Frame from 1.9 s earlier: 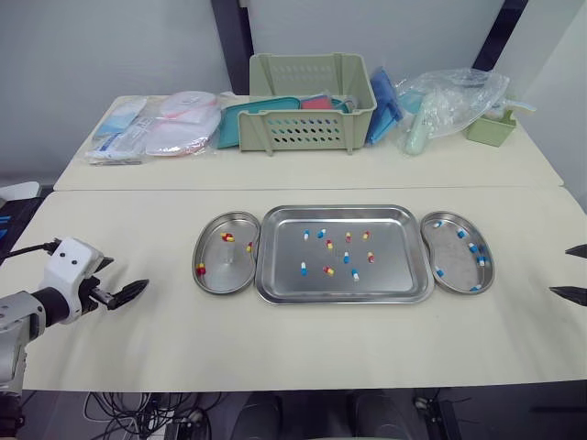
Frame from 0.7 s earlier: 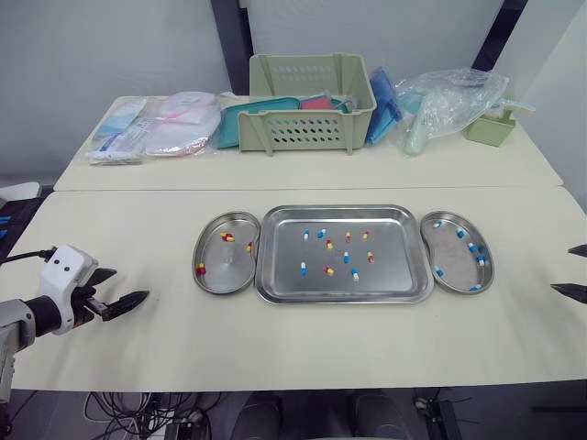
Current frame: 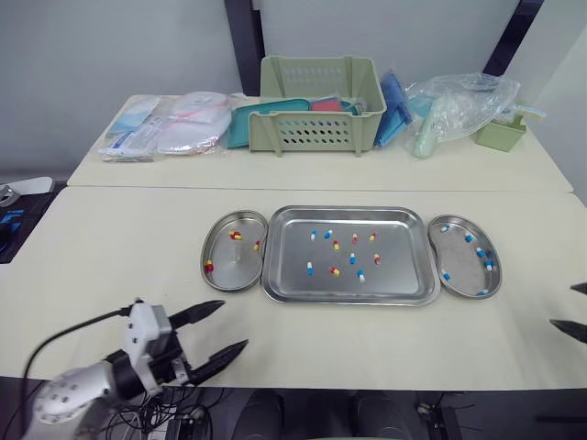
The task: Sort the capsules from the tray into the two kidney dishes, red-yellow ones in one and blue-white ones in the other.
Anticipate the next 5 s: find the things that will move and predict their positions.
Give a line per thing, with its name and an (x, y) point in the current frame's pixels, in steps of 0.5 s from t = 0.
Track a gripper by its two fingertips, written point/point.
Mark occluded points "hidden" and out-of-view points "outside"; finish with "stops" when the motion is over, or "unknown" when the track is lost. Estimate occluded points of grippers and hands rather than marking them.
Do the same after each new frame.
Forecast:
blue-white capsule: (309, 269) (307, 269) (307, 268) (308, 268) (308, 268) hidden hidden (305, 265) (322, 260) (382, 261) (441, 262)
left gripper: (226, 302)/(249, 339) (242, 298)/(267, 336) (251, 294)/(278, 331) (255, 291)/(283, 328) (256, 295)/(283, 331) (255, 293)/(283, 329) (255, 289)/(284, 324) (258, 290)/(285, 326) (263, 295)/(286, 338) (271, 292)/(290, 339) (279, 290)/(295, 340)
right gripper: (570, 287)/(549, 320) (503, 274)/(485, 315) (414, 259)/(398, 292) (329, 247)/(313, 265) (315, 255)/(303, 269) (308, 258)/(297, 272) (308, 260)/(299, 272) (307, 262)/(303, 268) (324, 256)/(321, 262) (382, 257)/(380, 263) (441, 258)/(439, 264)

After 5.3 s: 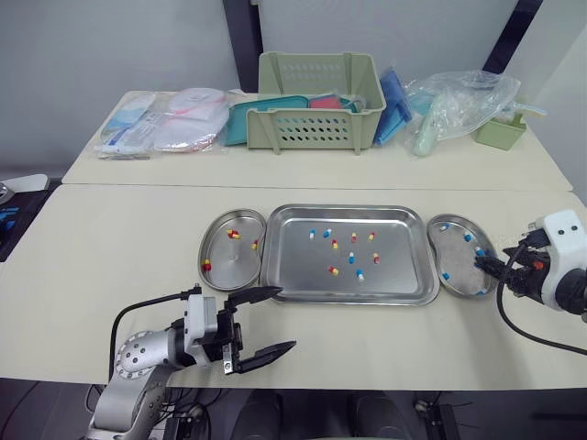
left gripper: (283, 289)/(297, 341) (223, 273)/(249, 302) (97, 300)/(134, 317) (150, 295)/(182, 321) (246, 284)/(278, 314) (259, 280)/(289, 309) (259, 274)/(290, 302) (261, 272)/(292, 301) (261, 275)/(293, 303) stops
right gripper: (476, 258)/(474, 265) (518, 258)/(487, 288) (570, 281)/(543, 315) (576, 292)/(550, 326) (577, 305)/(552, 339) (482, 290)/(468, 335) (360, 247)/(340, 274) (319, 230)/(305, 244) (309, 227)/(299, 240) stops

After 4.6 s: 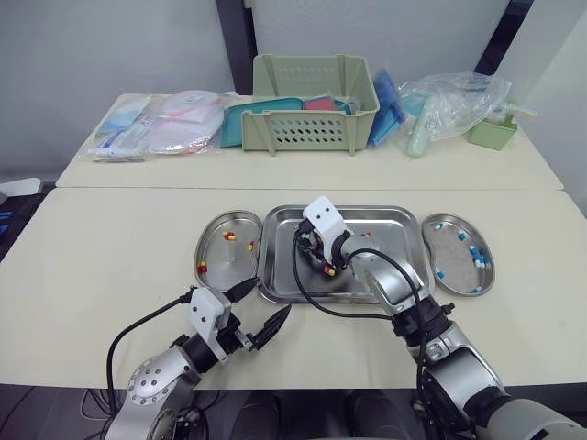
blue-white capsule: hidden hidden hidden hidden hidden hidden (362, 247) (450, 270) (474, 281) stops
left gripper: (260, 277)/(292, 304) (263, 278)/(294, 305) (263, 277)/(294, 305) (263, 277)/(294, 305) (263, 277)/(294, 305) (267, 281)/(296, 313) (277, 290)/(299, 334) (287, 289)/(303, 341) (274, 280)/(293, 327) (200, 269)/(226, 302) (154, 287)/(184, 315)
right gripper: (307, 226)/(297, 239) (305, 226)/(295, 238) (305, 228)/(296, 240) (305, 230)/(298, 241) (304, 234)/(302, 239) (306, 234)/(303, 240) (363, 245)/(360, 251) (458, 260)/(450, 267) (502, 254)/(482, 269) (517, 256)/(489, 290) (506, 273)/(483, 312)

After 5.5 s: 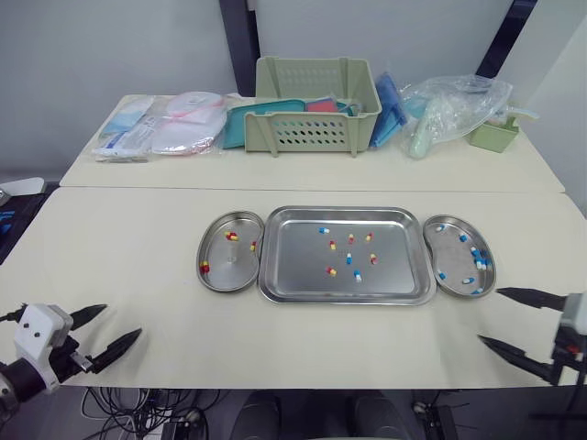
red-yellow capsule: (331, 271) (333, 271) (334, 271) (334, 271) (334, 271) (327, 264) (291, 251) (244, 247) (250, 259) (255, 269) (254, 269)
left gripper: (107, 305)/(142, 328) (197, 270)/(217, 314) (272, 258)/(280, 296) (332, 255)/(330, 282) (340, 261)/(338, 283) (332, 258)/(330, 269) (292, 248)/(292, 253) (239, 238)/(248, 247) (217, 235)/(233, 252) (188, 242)/(212, 265) (130, 288)/(160, 311)
right gripper: (495, 290)/(477, 335) (455, 289)/(437, 334) (443, 288)/(425, 331) (440, 288)/(421, 329) (439, 289)/(418, 329) (435, 286)/(417, 327) (412, 282)/(400, 329) (370, 274)/(361, 325) (374, 276)/(363, 323) (397, 277)/(383, 321) (498, 280)/(476, 317)

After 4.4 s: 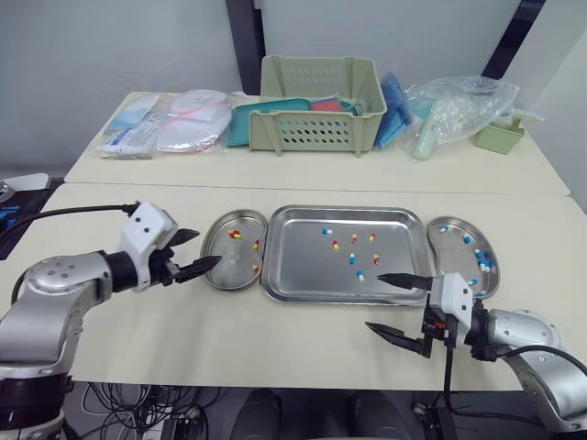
red-yellow capsule: (336, 245) (334, 245) (335, 245) (333, 246) (335, 246) (335, 246) (334, 246) (335, 246) (335, 246) (335, 246) (313, 245)
left gripper: (200, 233)/(222, 256) (142, 279)/(170, 302) (129, 299)/(160, 323) (145, 303)/(176, 328) (166, 299)/(196, 325) (236, 265)/(266, 292) (298, 238)/(323, 258) (319, 237)/(340, 250) (327, 239)/(346, 253) (333, 239)/(347, 252) (312, 239)/(322, 249)
right gripper: (377, 277)/(364, 322) (478, 279)/(457, 318) (531, 294)/(506, 329) (473, 300)/(450, 341) (430, 288)/(402, 323) (414, 286)/(385, 318) (410, 292)/(380, 323) (407, 294)/(376, 324) (405, 294)/(373, 322) (403, 293)/(372, 322) (398, 293)/(369, 325)

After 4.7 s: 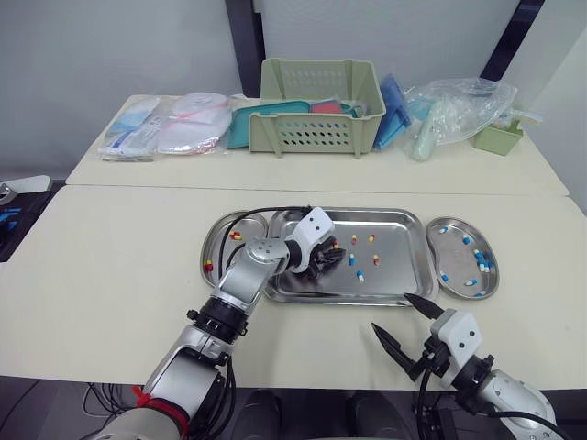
red-yellow capsule: (336, 246) (298, 245) (260, 245) (229, 245) (217, 254) hidden (216, 259) stops
left gripper: (335, 238)/(346, 250) (296, 240)/(306, 249) (258, 241)/(265, 247) (226, 242)/(233, 246) (211, 233)/(238, 247) (179, 239)/(215, 260) (115, 299)/(150, 320) (157, 302)/(185, 335) (249, 291)/(272, 332) (255, 290)/(279, 330) (259, 290)/(284, 328)
right gripper: (403, 293)/(371, 322) (395, 293)/(368, 327) (388, 292)/(365, 332) (374, 285)/(356, 330) (365, 277)/(349, 322) (405, 278)/(384, 319) (558, 290)/(527, 321) (569, 292)/(537, 322) (562, 315)/(536, 351) (441, 279)/(423, 309) (351, 245)/(339, 267)

